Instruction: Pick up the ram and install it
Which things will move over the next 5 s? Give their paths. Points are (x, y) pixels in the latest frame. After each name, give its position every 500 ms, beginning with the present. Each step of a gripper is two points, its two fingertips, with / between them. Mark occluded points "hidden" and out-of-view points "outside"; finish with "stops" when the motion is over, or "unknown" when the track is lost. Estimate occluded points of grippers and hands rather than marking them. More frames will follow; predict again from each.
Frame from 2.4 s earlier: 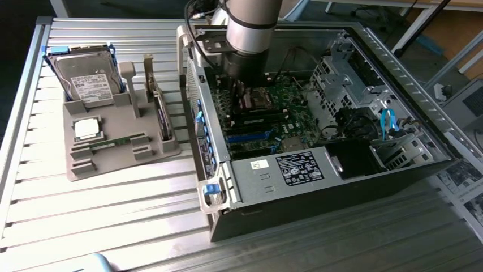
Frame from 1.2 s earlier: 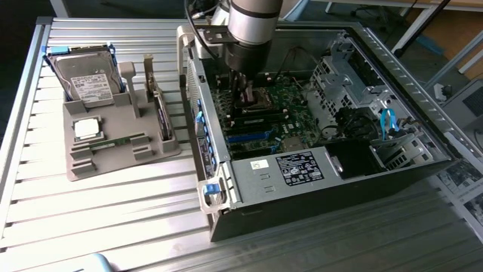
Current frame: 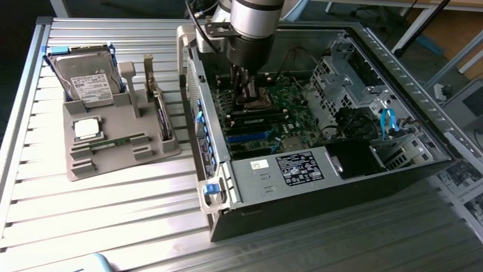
gripper: (238, 108)/(238, 108) (242, 108)/(242, 108) (245, 108)/(245, 108) (248, 107)/(248, 108) (250, 107)/(250, 107) (253, 107)/(253, 107) (255, 107)/(255, 107) (257, 107)/(257, 107) (260, 106)/(260, 107) (263, 106)/(263, 106) (268, 106)/(269, 106)

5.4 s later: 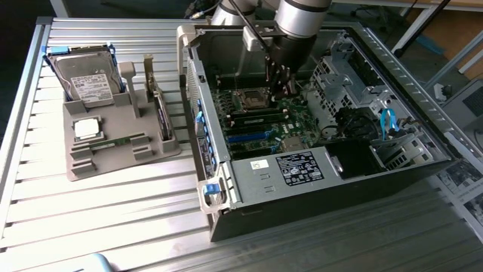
gripper: (271, 105)/(271, 105) (274, 105)/(274, 105) (277, 105)/(277, 105) (279, 105)/(279, 105) (280, 105)/(280, 105) (282, 104)/(282, 105) (283, 104)/(284, 105) (285, 104)/(285, 104) stops

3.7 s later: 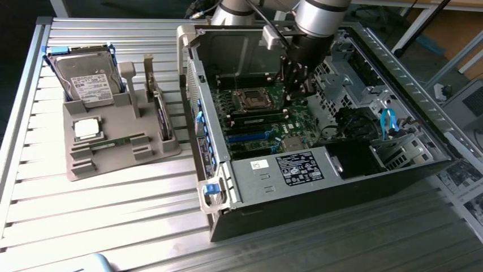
gripper: (286, 104)/(286, 104) (287, 104)/(287, 104) (288, 104)/(288, 104) (289, 103)/(289, 103) (290, 101)/(290, 101) (291, 100)/(291, 100) (291, 100)/(291, 100) (291, 100)/(291, 100) (289, 96)/(289, 96) stops

